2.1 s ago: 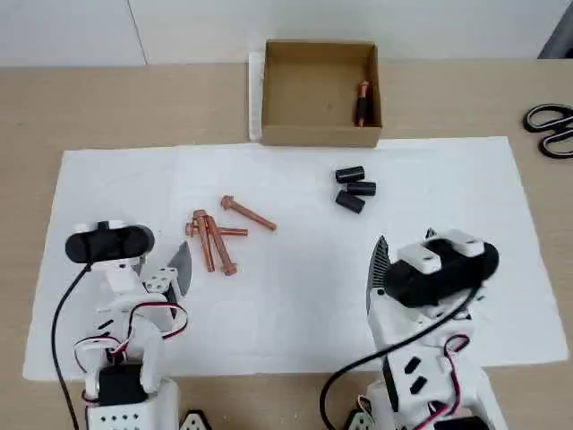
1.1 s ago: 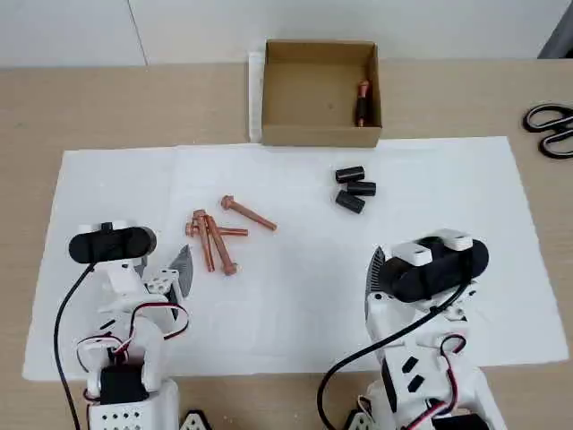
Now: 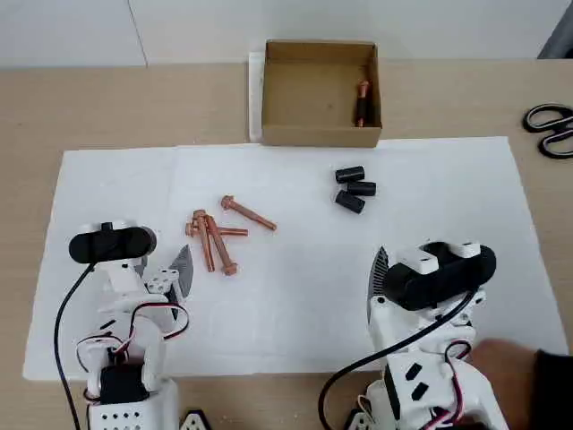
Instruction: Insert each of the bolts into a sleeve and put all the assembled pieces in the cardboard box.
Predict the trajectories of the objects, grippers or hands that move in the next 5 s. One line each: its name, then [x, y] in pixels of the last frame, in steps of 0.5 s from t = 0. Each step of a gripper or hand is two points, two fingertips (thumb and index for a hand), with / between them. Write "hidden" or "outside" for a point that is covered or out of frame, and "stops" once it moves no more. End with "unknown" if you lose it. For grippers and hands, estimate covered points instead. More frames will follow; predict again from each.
left gripper: [146, 242]/[187, 243] [146, 242]/[187, 243] [146, 242]/[187, 243] [146, 242]/[187, 243] [146, 242]/[187, 243] [146, 242]/[187, 243] [146, 242]/[187, 243] [146, 242]/[187, 243] [139, 242]/[181, 242] [110, 236]/[156, 233] [100, 220]/[147, 215]
right gripper: [382, 245]/[429, 241] [382, 247]/[428, 241] [382, 247]/[427, 241] [381, 247]/[426, 240] [381, 253]/[425, 245] [374, 279]/[418, 268] [385, 253]/[433, 245] [391, 229]/[444, 219] [394, 220]/[448, 211] [403, 207]/[459, 198] [418, 183]/[476, 175]
hand on the right: [432, 360]/[423, 340] [426, 334]/[419, 314] [429, 296]/[425, 275] [456, 227]/[448, 204] outside outside outside outside outside outside outside

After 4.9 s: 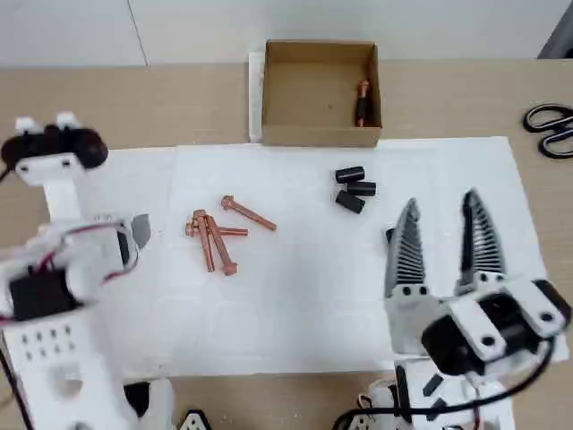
black sleeve: [396, 243] [396, 243] [396, 243] [396, 243] [396, 243] [396, 243] [396, 243] [398, 245] [401, 242] [413, 222] [434, 221]
left gripper: [100, 219]/[147, 215] [99, 221]/[146, 216] [100, 226]/[148, 222] [101, 230]/[149, 227] [102, 231]/[150, 229] [102, 232]/[150, 230] [102, 232]/[150, 230] [102, 232]/[150, 230] [102, 232]/[150, 230] [128, 218]/[173, 217] [184, 209]/[227, 207]
right gripper: [413, 198]/[471, 189] [442, 123]/[494, 119] [439, 129]/[490, 130] [422, 172]/[469, 174] [401, 205]/[444, 205] [380, 233]/[422, 231] [375, 247]/[414, 243] [389, 248]/[417, 245] [392, 244]/[413, 244] [403, 221]/[424, 224] [423, 219]/[444, 222]

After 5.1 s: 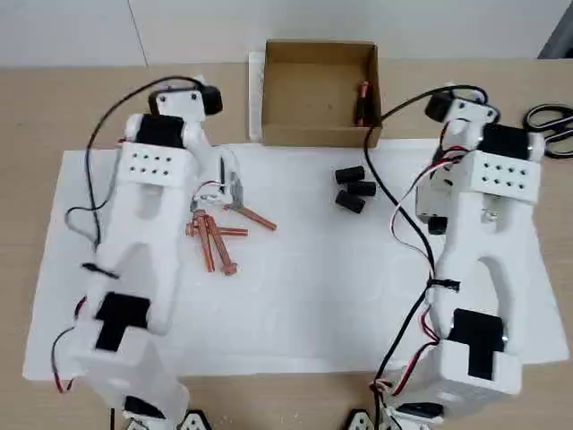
copper bolt: [248, 212] [248, 212] [248, 212] [249, 212] [250, 211] [256, 209] [272, 194] [264, 150] [242, 135] [242, 150] [271, 151]
left gripper: [196, 208]/[239, 206] [223, 215]/[265, 204] [229, 217]/[265, 200] [230, 215]/[257, 199] [232, 213]/[249, 199] [240, 209]/[250, 198] [260, 187]/[272, 180] [254, 140]/[269, 136] [234, 128]/[252, 126] [234, 147]/[255, 147] [264, 148]/[284, 146]
right gripper: [427, 219]/[449, 223] [426, 221]/[448, 225] [426, 221]/[448, 225] [426, 221]/[448, 225] [426, 221]/[448, 225] [426, 221]/[448, 225] [426, 221]/[448, 225] [435, 212]/[456, 215] [430, 193]/[452, 193] [391, 194]/[413, 189] [360, 207]/[383, 203]

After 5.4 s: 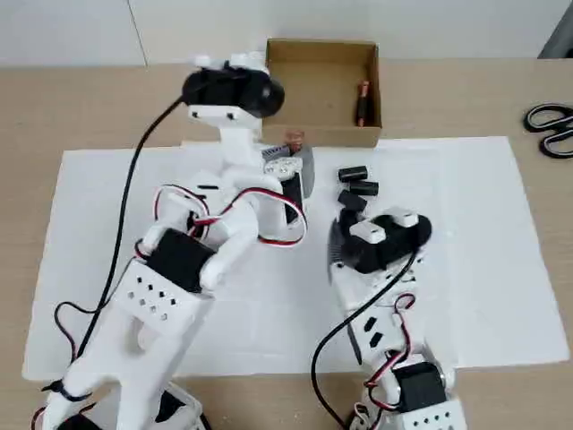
black sleeve: [349, 221] [335, 231] [322, 236] [321, 237] [321, 237] [321, 237] [320, 237] [320, 238] [318, 240] [335, 177] [357, 97]
copper bolt: [294, 152] [291, 154] [302, 170] [314, 184] [315, 193] [316, 209] [315, 222] [319, 232] [318, 236] hidden hidden
left gripper: [288, 148]/[307, 145] [284, 150]/[304, 147] [295, 165]/[314, 162] [307, 179]/[327, 176] [308, 189]/[327, 186] [308, 205]/[327, 204] [307, 217]/[328, 220] [304, 217]/[329, 235] [226, 173]/[265, 175] [181, 179]/[224, 178] [149, 201]/[192, 201]
right gripper: [336, 219]/[359, 214] [321, 230]/[346, 224] [310, 237]/[333, 229] [311, 238]/[332, 230] [310, 239]/[332, 231] [310, 239]/[331, 231] [309, 239]/[331, 231] [310, 239]/[332, 231] [307, 242]/[329, 234] [325, 178]/[346, 171] [348, 98]/[369, 92]

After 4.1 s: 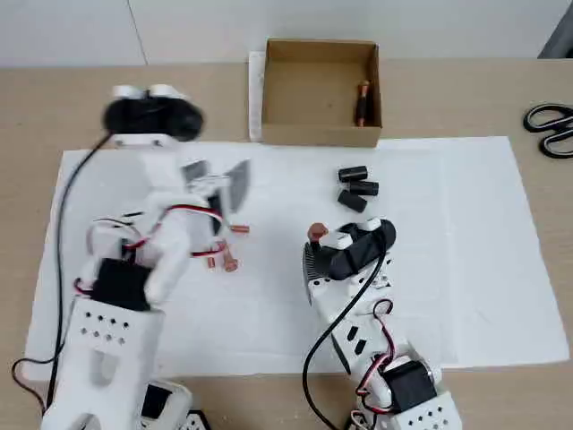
black sleeve: [318, 241] [340, 161] [362, 81] [334, 62] hidden hidden hidden [325, 110] stops
copper bolt: [318, 236] hidden hidden hidden hidden hidden hidden [324, 106] stops
left gripper: [207, 162]/[249, 159] [175, 184]/[217, 182] [143, 205]/[185, 205] [136, 210]/[179, 210] [136, 210]/[179, 210] [136, 210]/[179, 210] [136, 210]/[179, 209] [136, 210]/[179, 208] [113, 214]/[153, 199] [100, 219]/[137, 194] [102, 226]/[139, 200]
right gripper: [306, 243]/[329, 235] [329, 162]/[351, 155] [353, 82]/[373, 76] [325, 68]/[345, 64] [317, 83]/[337, 79] [316, 100]/[338, 97] [320, 96]/[350, 92] [338, 81]/[376, 77] [363, 131]/[404, 126] [355, 190]/[397, 182] [334, 209]/[371, 195]

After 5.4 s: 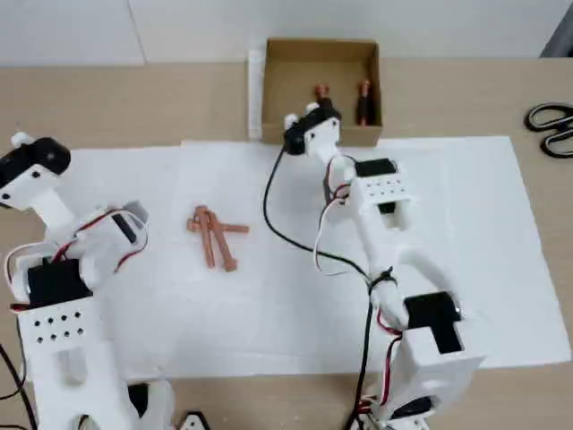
black sleeve: hidden hidden hidden hidden hidden [354, 222] [358, 241] [357, 245] [357, 245] [376, 216] [392, 211]
left gripper: [103, 228]/[140, 201] [103, 228]/[140, 202] [103, 228]/[140, 202] [103, 228]/[140, 202] [104, 229]/[141, 205] [104, 229]/[145, 210] [105, 230]/[147, 214] [106, 230]/[148, 214] [107, 229]/[150, 219] [152, 220]/[196, 214] [174, 241]/[215, 230]
right gripper: [332, 201]/[366, 185] [333, 199]/[367, 184] [338, 206]/[365, 192] [340, 209]/[356, 193] [332, 212]/[350, 200] [342, 221]/[363, 216] [346, 241]/[368, 237] [346, 245]/[367, 241] [346, 244]/[368, 241] [365, 215]/[387, 213] [381, 210]/[403, 208]

